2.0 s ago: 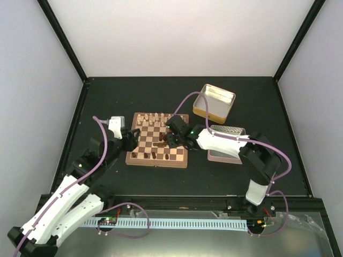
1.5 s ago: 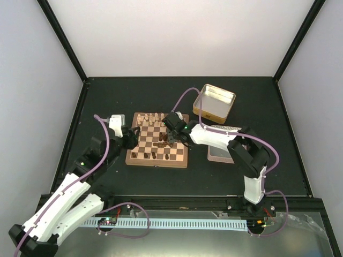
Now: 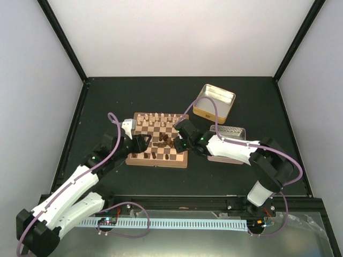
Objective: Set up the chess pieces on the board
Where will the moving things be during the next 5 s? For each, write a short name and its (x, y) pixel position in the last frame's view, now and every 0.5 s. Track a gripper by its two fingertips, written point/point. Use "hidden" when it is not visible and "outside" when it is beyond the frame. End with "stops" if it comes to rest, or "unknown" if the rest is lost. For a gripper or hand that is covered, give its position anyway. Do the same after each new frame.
robot's right gripper: (177, 142)/(178, 142) (174, 143)/(175, 143) (177, 154)/(178, 154) (179, 153)/(181, 152) (179, 153)/(183, 152) (175, 148)/(183, 146) (186, 143)/(193, 142) (185, 148)/(190, 147) (184, 145)/(186, 144) (183, 143)/(184, 142) (180, 141)/(186, 139)

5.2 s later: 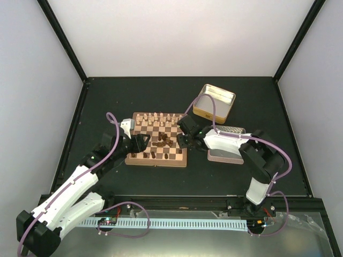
dark chess pawn: hidden hidden hidden hidden (172, 135) (168, 137) (165, 138) hidden hidden hidden hidden
robot's left gripper: (139, 137)/(150, 136) (139, 137)/(149, 136) (140, 137)/(150, 137) (145, 138)/(155, 137) (159, 141)/(167, 137) (163, 136)/(167, 134) (162, 135)/(163, 134) (143, 135)/(145, 135) (134, 144)/(136, 144) (133, 146)/(135, 145) (131, 147)/(137, 146)
robot's right gripper: (180, 140)/(186, 139) (178, 138)/(182, 137) (179, 138)/(182, 137) (180, 138)/(182, 138) (171, 138)/(173, 137) (167, 140)/(168, 139) (168, 139)/(170, 138) (171, 137)/(173, 136) stops

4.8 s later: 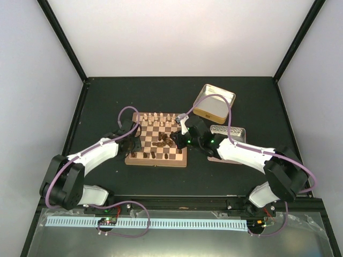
dark chess pawn: (172, 133) (166, 134) (162, 134) (160, 134) (160, 136) (146, 144) hidden hidden hidden (140, 148) (140, 148)
robot's left gripper: (131, 146)/(136, 145) (133, 130)/(143, 128) (153, 131)/(161, 129) (156, 132)/(160, 131) (159, 136)/(160, 136) (144, 138)/(145, 138) (138, 145)/(140, 145) (140, 144)/(141, 144) (138, 145)/(142, 145) (136, 136)/(143, 136) (123, 127)/(134, 127)
robot's right gripper: (171, 136)/(173, 135) (165, 137)/(167, 135) (159, 137)/(160, 134) (159, 139)/(160, 136) (159, 144)/(160, 137) (169, 145)/(177, 138) (176, 142)/(188, 139) (173, 141)/(185, 138) (174, 142)/(185, 139) (174, 139)/(185, 137) (166, 137)/(173, 135)

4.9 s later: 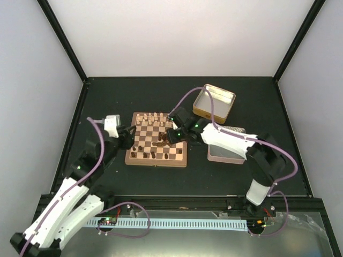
dark chess rook: (165, 137) hidden hidden hidden hidden hidden hidden hidden (173, 152) hidden hidden
robot's left gripper: (126, 127)/(136, 127) (116, 127)/(128, 128) (114, 127)/(126, 127) (115, 128)/(126, 128) (116, 130)/(128, 130) (117, 131)/(129, 131) stops
robot's right gripper: (167, 137)/(174, 135) (162, 137)/(167, 135) (163, 137)/(166, 136) (164, 135)/(166, 135) (168, 135)/(170, 134) (170, 151)/(171, 150) (171, 151)/(173, 149) (169, 149)/(174, 147) (168, 145)/(173, 143) (171, 150)/(173, 149) (177, 155)/(179, 154)

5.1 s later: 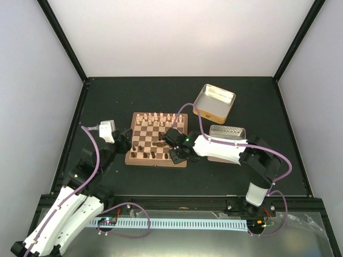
dark chess pawn: hidden hidden (166, 135) hidden hidden hidden hidden hidden hidden hidden (172, 150)
robot's left gripper: (119, 131)/(132, 130) (119, 131)/(132, 130) (119, 131)/(132, 130) (122, 132)/(134, 131) (122, 132)/(135, 130) (122, 132)/(134, 130) (122, 131)/(134, 130) (122, 131)/(134, 130) (122, 131)/(134, 130) (122, 131)/(134, 130) (138, 136)/(150, 136)
robot's right gripper: (178, 156)/(180, 156) (177, 156)/(181, 155) (173, 149)/(181, 147) (165, 136)/(171, 133) (164, 135)/(168, 133) (166, 131)/(168, 131) (171, 140)/(173, 139) (171, 148)/(173, 147) (171, 150)/(173, 149) (169, 150)/(174, 148) (173, 139)/(180, 137)

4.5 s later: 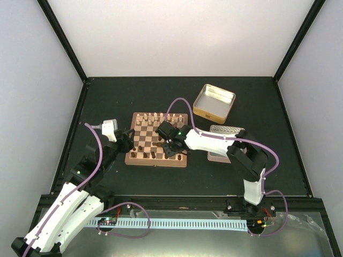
robot's left gripper: (122, 131)/(134, 130) (139, 136)/(150, 136) (159, 136)/(166, 136) (157, 140)/(163, 141) (159, 138)/(161, 139) (157, 137)/(159, 137) (155, 136)/(156, 137) (143, 144)/(145, 144) (146, 146)/(148, 146) stops
robot's right gripper: (169, 150)/(174, 148) (173, 139)/(180, 137) (181, 144)/(188, 143) (182, 145)/(188, 144) (182, 145)/(189, 145) (181, 145)/(187, 145) (172, 140)/(178, 140) stops

